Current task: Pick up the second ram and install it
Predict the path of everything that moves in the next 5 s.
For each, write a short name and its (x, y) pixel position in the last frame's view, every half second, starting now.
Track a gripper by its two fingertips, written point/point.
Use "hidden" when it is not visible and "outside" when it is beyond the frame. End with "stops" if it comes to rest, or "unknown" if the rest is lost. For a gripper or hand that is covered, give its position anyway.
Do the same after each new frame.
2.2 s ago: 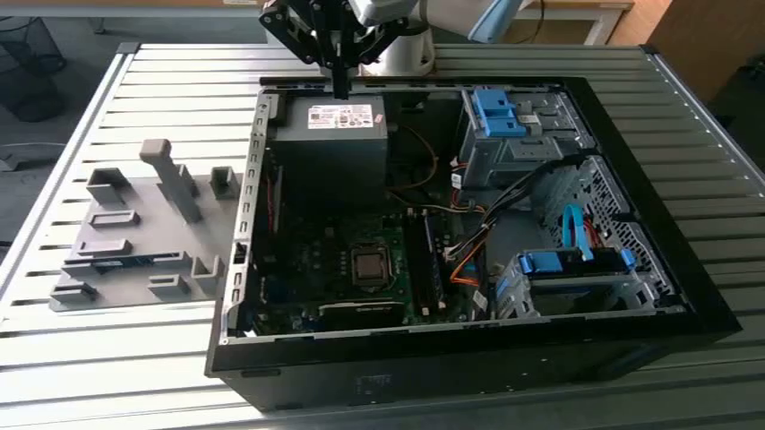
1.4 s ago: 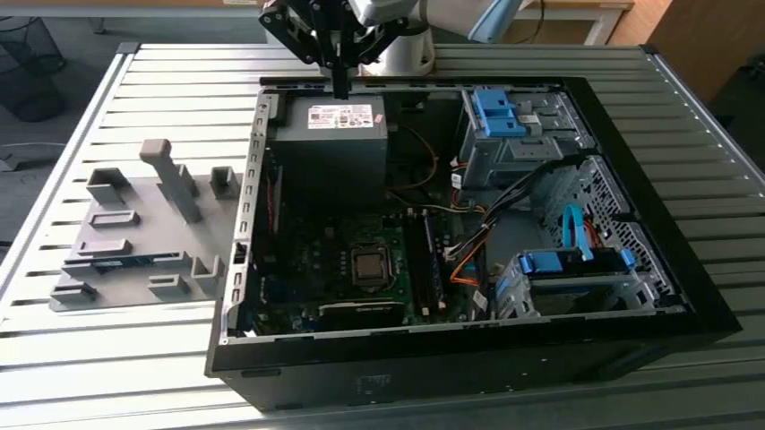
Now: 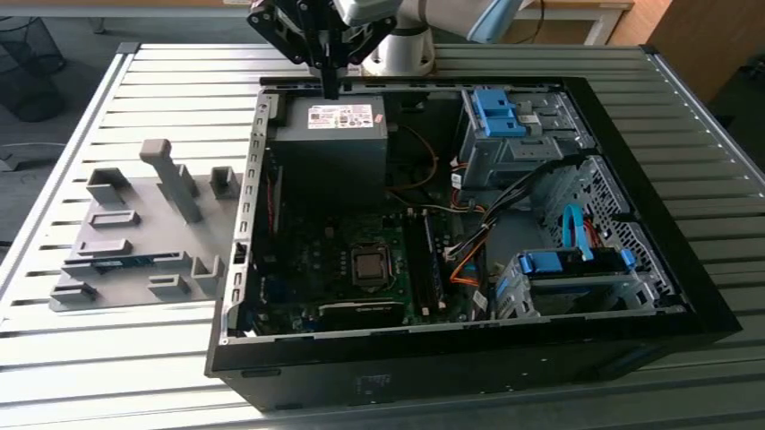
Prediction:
gripper: (332, 101)/(331, 101) (328, 102)/(328, 102) (325, 102)/(324, 102) (320, 102)/(320, 102) (316, 102)/(315, 102) (311, 102)/(311, 102) (307, 102)/(306, 102) (302, 103)/(301, 103) (297, 103)/(297, 103) (292, 103)/(292, 103) (287, 103)/(286, 103)

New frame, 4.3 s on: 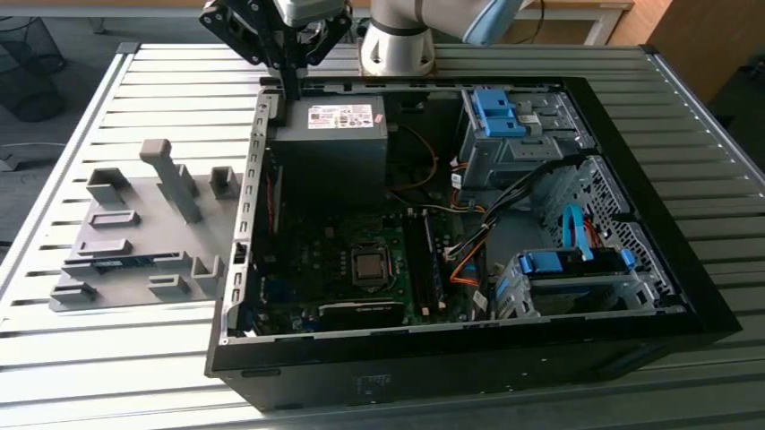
gripper: (294, 103)/(294, 103) (289, 103)/(289, 103) (283, 103)/(283, 103) (278, 103)/(277, 103) (272, 104)/(272, 104) (267, 104)/(266, 104) (261, 104)/(260, 104) (256, 104)/(255, 104) (251, 105)/(250, 105) (246, 105)/(245, 105) (241, 105)/(241, 105)

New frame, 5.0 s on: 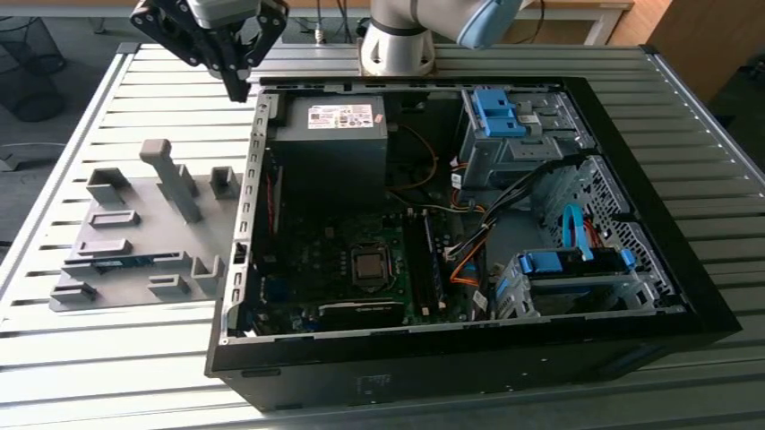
gripper: (241, 105)/(241, 105) (236, 105)/(236, 105) (231, 105)/(231, 105) (225, 106)/(225, 106) (214, 106)/(214, 106) (200, 107)/(199, 107) (185, 108)/(184, 108) (172, 109)/(172, 109) (160, 109)/(159, 109) (144, 110)/(143, 110) (124, 112)/(123, 112)

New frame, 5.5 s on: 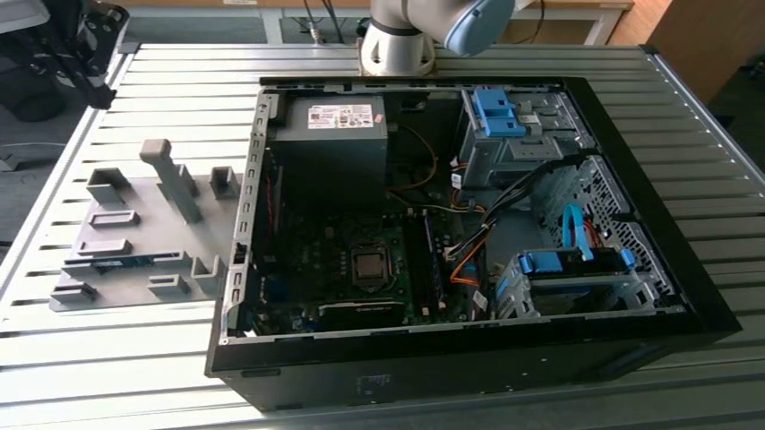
gripper: (106, 113)/(105, 113) (94, 117)/(93, 117) (85, 124)/(84, 124) (82, 124)/(82, 124) stops

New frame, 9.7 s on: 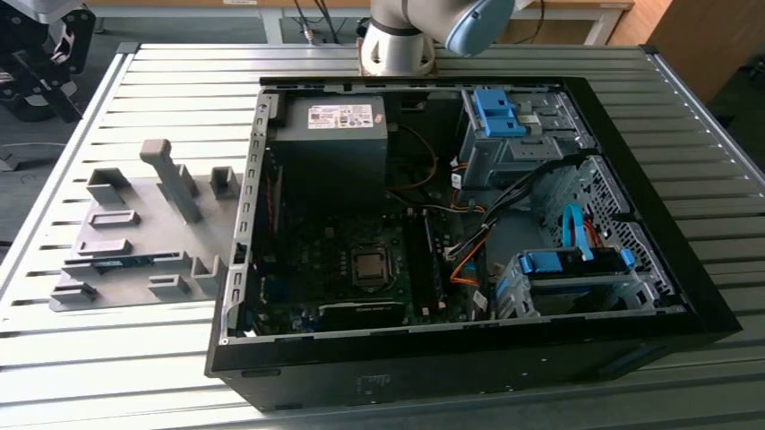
gripper: (76, 127)/(75, 127) (76, 127)/(75, 127) (76, 127)/(75, 127) (75, 128)/(75, 128) (75, 129)/(74, 129) (71, 133)/(71, 133) (69, 134)/(69, 135) (68, 135)/(67, 135) stops

